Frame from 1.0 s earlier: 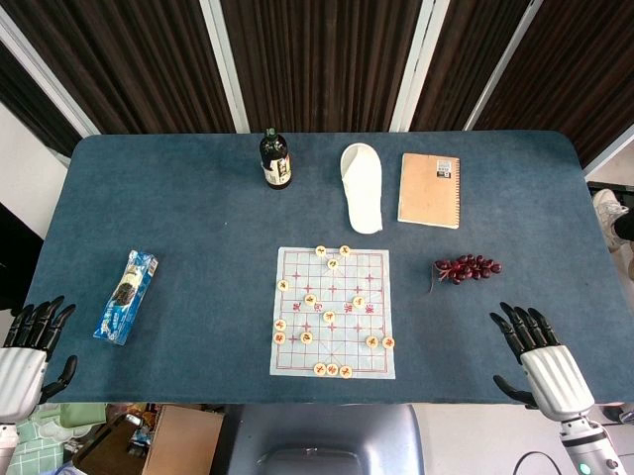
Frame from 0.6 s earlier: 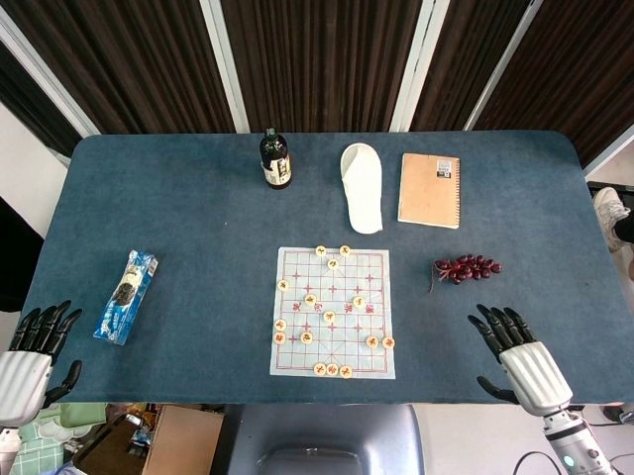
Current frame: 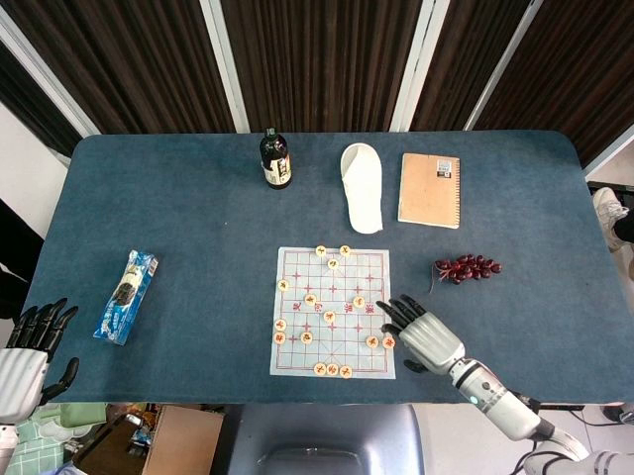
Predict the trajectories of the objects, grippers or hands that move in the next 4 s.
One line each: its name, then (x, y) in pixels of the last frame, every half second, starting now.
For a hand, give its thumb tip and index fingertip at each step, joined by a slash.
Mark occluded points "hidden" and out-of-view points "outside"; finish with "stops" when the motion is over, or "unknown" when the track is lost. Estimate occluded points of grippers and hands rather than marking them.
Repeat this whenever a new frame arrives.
round wooden chess piece with red character: (388, 342) (388, 342) (388, 342) (389, 341) (376, 321) (363, 316) stops
right robot hand: (405, 362)/(383, 330) (398, 352)/(384, 331) (394, 350)/(383, 332) (393, 349)/(384, 333) (377, 330)/(369, 313) (364, 324)/(356, 308) (361, 323)/(352, 306) (382, 326)/(368, 297) (452, 340)/(439, 287)

